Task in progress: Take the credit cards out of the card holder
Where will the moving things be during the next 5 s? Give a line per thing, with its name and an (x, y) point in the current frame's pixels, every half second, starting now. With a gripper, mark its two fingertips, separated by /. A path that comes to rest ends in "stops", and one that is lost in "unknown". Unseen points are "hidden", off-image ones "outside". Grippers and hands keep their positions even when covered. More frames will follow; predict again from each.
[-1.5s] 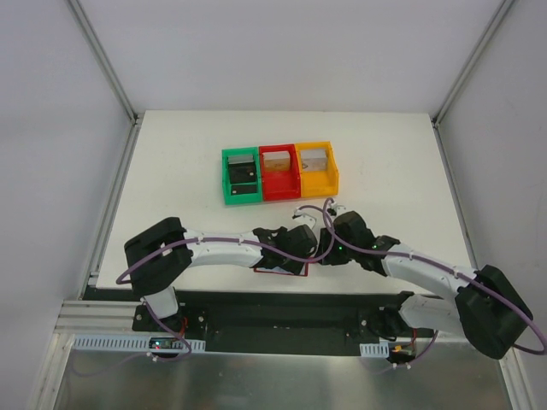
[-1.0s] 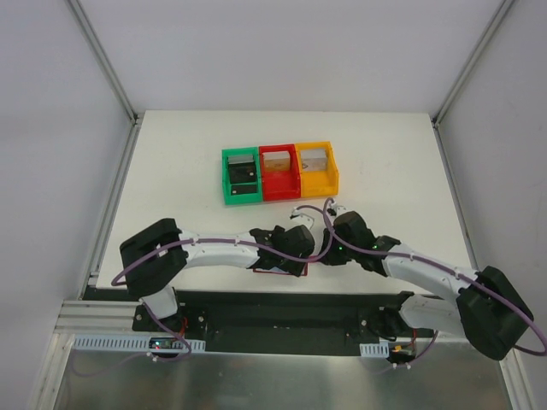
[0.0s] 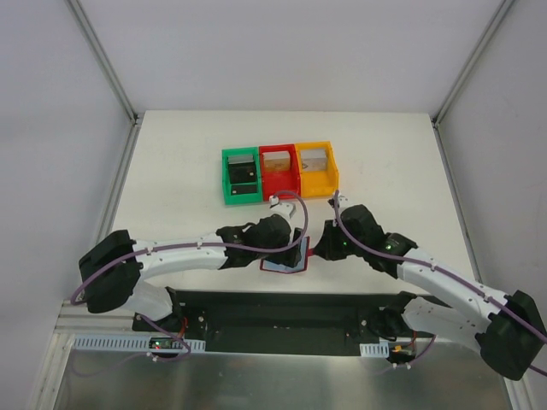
robot's left gripper: (279, 249)/(300, 256) (280, 252)/(300, 258) (282, 252)/(302, 258) (285, 253)/(301, 259) (284, 253)/(303, 259) (287, 254)/(305, 259) (292, 256)/(301, 260) (269, 249)/(280, 251) (283, 244)/(300, 249) (292, 251)/(307, 257) (289, 247)/(306, 253)

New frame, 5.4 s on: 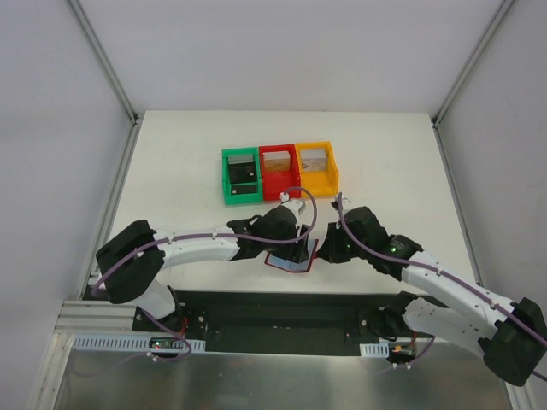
robot's left gripper: (291, 250)/(308, 256) (295, 253)/(310, 259) (297, 252)/(307, 256) (285, 248)/(301, 253) (281, 244)/(299, 250) (270, 233)/(290, 238) (286, 244)/(300, 252) (273, 246)/(289, 252) (265, 245)/(280, 250) (264, 248)/(279, 252) (256, 239)/(277, 242)
robot's right gripper: (318, 254)/(318, 254) (319, 254)/(319, 254) (320, 253)/(320, 253) (320, 253)/(320, 253) (320, 253)/(320, 253) (321, 254)/(321, 254) (324, 258)/(324, 258) (328, 254)/(328, 254) (323, 246)/(323, 246) (326, 254)/(329, 254) (328, 233)/(348, 232)

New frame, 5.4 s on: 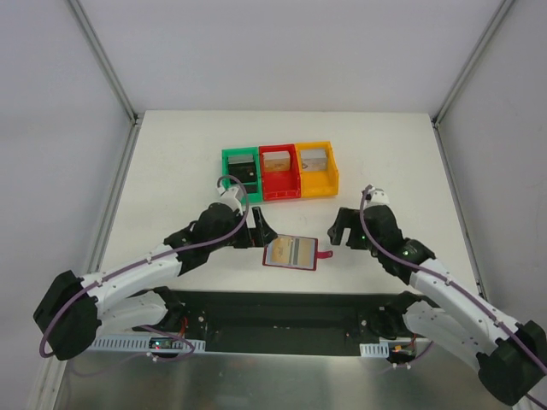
robot's left gripper: (253, 234)/(277, 234) (274, 250)/(281, 250) (272, 251)/(277, 251) (270, 252)/(274, 252) (270, 253)/(273, 253) (269, 252)/(271, 252) (269, 245)/(273, 245) (274, 249)/(277, 249) stops
robot's right gripper: (329, 231)/(355, 233) (302, 239)/(312, 239) (295, 243)/(303, 244) (290, 246)/(298, 246) (286, 247)/(293, 248) stops

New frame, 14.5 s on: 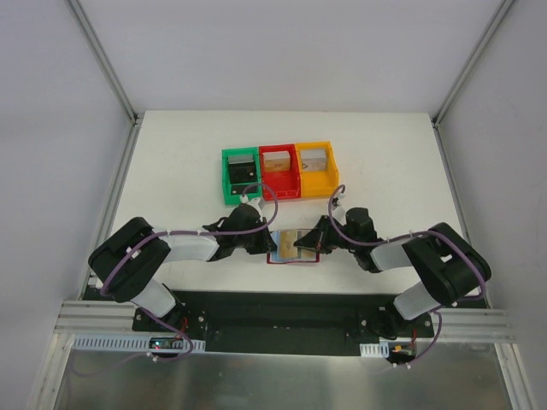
gold credit card: (289, 244) (294, 243) (302, 243) (308, 237) (303, 242) (293, 261) (292, 268) (292, 266) (291, 265) (291, 262) (291, 260)
robot's left gripper: (275, 248)/(276, 247) (274, 248)/(275, 247) (272, 247)/(273, 247) (261, 239)/(275, 240) (258, 222)/(276, 235) (277, 247)/(282, 263) (284, 259)/(284, 264) (284, 262)/(284, 262) (284, 257)/(284, 258) (283, 254)/(283, 255) (283, 253)/(283, 253)
robot's right gripper: (294, 242)/(294, 242) (300, 241)/(300, 241) (308, 242)/(308, 242) (315, 233)/(315, 233) (305, 244)/(305, 244) (300, 258)/(300, 258) (298, 265)/(298, 265) (296, 266)/(296, 266) (288, 259)/(289, 257) (289, 251)/(290, 249) (291, 254)/(291, 253)

